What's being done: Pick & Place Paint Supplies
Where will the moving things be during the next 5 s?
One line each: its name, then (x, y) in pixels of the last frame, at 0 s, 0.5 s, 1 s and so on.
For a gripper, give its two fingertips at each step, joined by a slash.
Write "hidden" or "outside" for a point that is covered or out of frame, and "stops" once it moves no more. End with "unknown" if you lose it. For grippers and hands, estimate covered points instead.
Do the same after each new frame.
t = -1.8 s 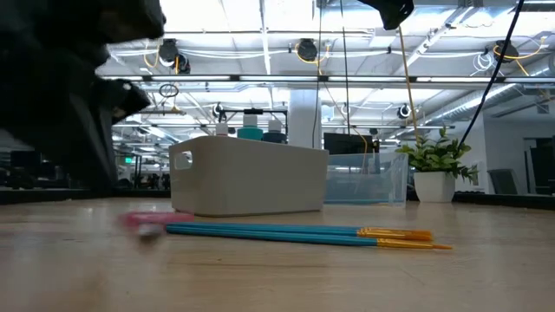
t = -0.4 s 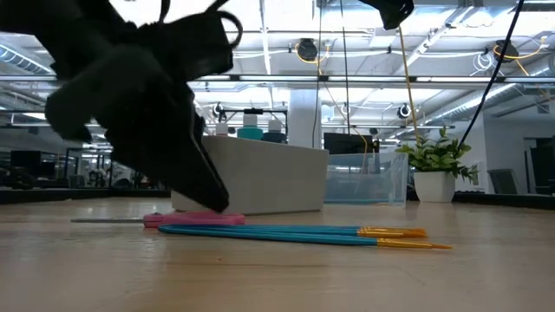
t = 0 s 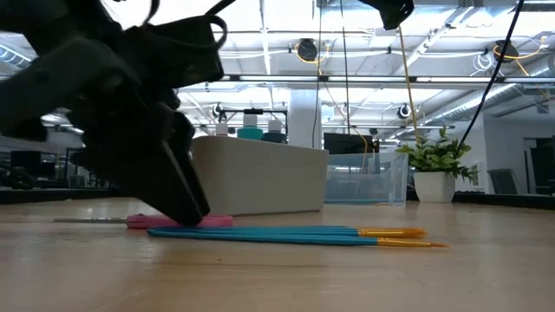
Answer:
pink scissors: (154, 221) (56, 228) (55, 227) (60, 226) (62, 226) (61, 226) (60, 226) (60, 226) (61, 200) (82, 152) (183, 52)
small blue paintbrush: (283, 233) (166, 238) (160, 239) stops
wide flat blue paintbrush: (293, 231) (268, 236) stops
medium blue paintbrush: (295, 235) (280, 242) stops
thin pointed blue paintbrush: (300, 239) (283, 248) stops
robot's left gripper: (183, 229)/(168, 241) (116, 227)/(78, 235) (112, 214)/(76, 220) (113, 218)/(82, 220) (115, 216)/(86, 216) (156, 166)/(139, 164) (140, 221)/(118, 233) (117, 232)/(98, 241) (104, 237)/(103, 237) (130, 165)/(130, 165) (224, 43)/(224, 43)

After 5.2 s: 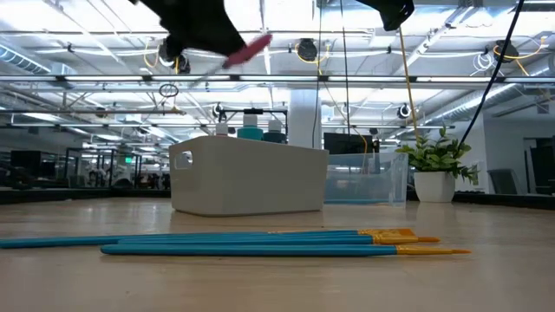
pink scissors: (232, 60) (249, 130) hidden hidden hidden hidden hidden hidden hidden hidden hidden
robot's left gripper: (250, 52)/(250, 52) (258, 118)/(259, 118) (252, 140)/(260, 138) (231, 53)/(230, 28) outside (161, 27)/outside outside outside outside outside outside

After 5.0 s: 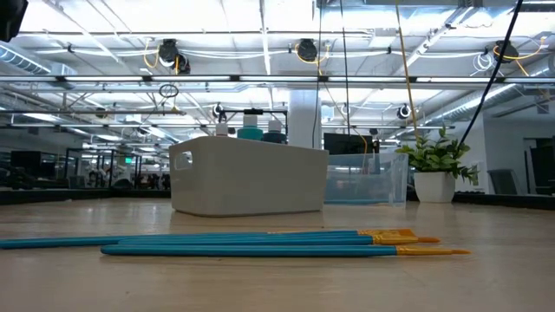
robot's left gripper: outside outside outside outside outside outside outside outside outside outside (137, 200)/(86, 208)

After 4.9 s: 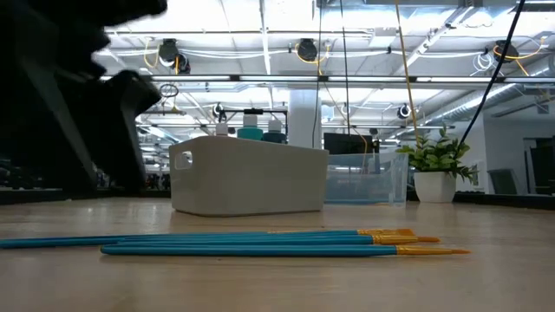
small blue paintbrush: (158, 239) (170, 240) (181, 240) (191, 239) (197, 233) (221, 133) (252, 96) (263, 105) (275, 77) (283, 49) (285, 37)
wide flat blue paintbrush: (268, 236) (287, 243) (307, 251) (328, 256) (332, 257) stops
medium blue paintbrush: (278, 242) (294, 249) (309, 256) hidden hidden hidden hidden hidden hidden hidden hidden
thin pointed blue paintbrush: (285, 251) (298, 256) (310, 262) hidden hidden hidden hidden hidden hidden hidden hidden
robot's left gripper: (144, 181)/(88, 179) (114, 251)/(57, 277) (76, 287)/(66, 294) (85, 288)/(84, 288) (110, 271)/(110, 271) (163, 123)/(163, 123) (229, 102)/(229, 102) (242, 110)/(242, 110) (257, 79)/(257, 79) (258, 64)/(258, 64) (264, 47)/(264, 47)
robot's right gripper: outside outside outside outside outside outside outside outside (341, 31)/(345, 43) (330, 31)/(333, 48) (325, 3)/(327, 23)

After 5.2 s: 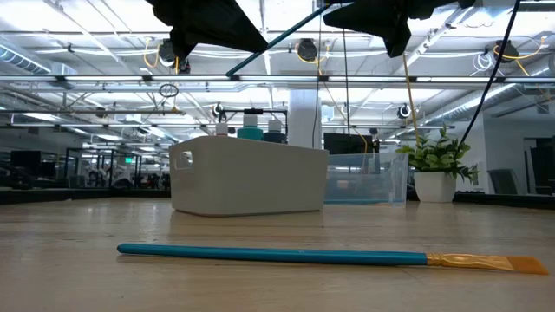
small blue paintbrush: (284, 36) (285, 34) (285, 34) (282, 28) (317, 52) (385, 115) (388, 158) (372, 195) (364, 200) stops
robot's left gripper: (264, 47)/(264, 47) (265, 45)/(265, 45) (264, 46)/(264, 45) (259, 46)/(262, 34) (244, 19)/outside (240, 27)/outside (240, 28)/outside (241, 28)/outside (240, 29)/outside (226, 16)/outside outside
robot's right gripper: outside/(325, 14) outside/(324, 7) outside outside (334, 2)/(334, 2) (387, 104)/(387, 104) (398, 116)/(398, 116) (379, 120)/(384, 123) (350, 111)/(357, 116) (339, 29)/(335, 51) outside

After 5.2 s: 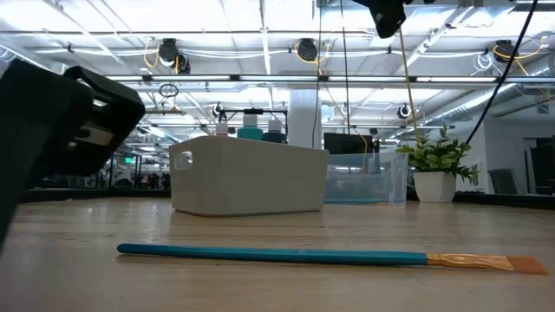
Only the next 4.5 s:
wide flat blue paintbrush: (332, 257) (358, 255) (378, 252) (378, 252) (378, 252) (374, 241) (365, 224) (356, 218) stops
medium blue paintbrush: hidden hidden (447, 279) (447, 277) (447, 274) (418, 255) (388, 228) (369, 220) (366, 220) (486, 227)
thin pointed blue paintbrush: hidden hidden (324, 293) (324, 291) (324, 289) (405, 262) (384, 230) (368, 222) (366, 222) (404, 244)
robot's left gripper: outside (188, 260)/outside (230, 238)/(221, 269) (220, 185)/(92, 201) (225, 288)/(217, 292) outside (406, 237)/(409, 239) (416, 169)/(418, 166) outside (319, 27)/(315, 18)
robot's right gripper: outside outside outside outside outside outside outside (383, 137)/(373, 144) (392, 207)/(382, 204) (400, 233)/(390, 225)

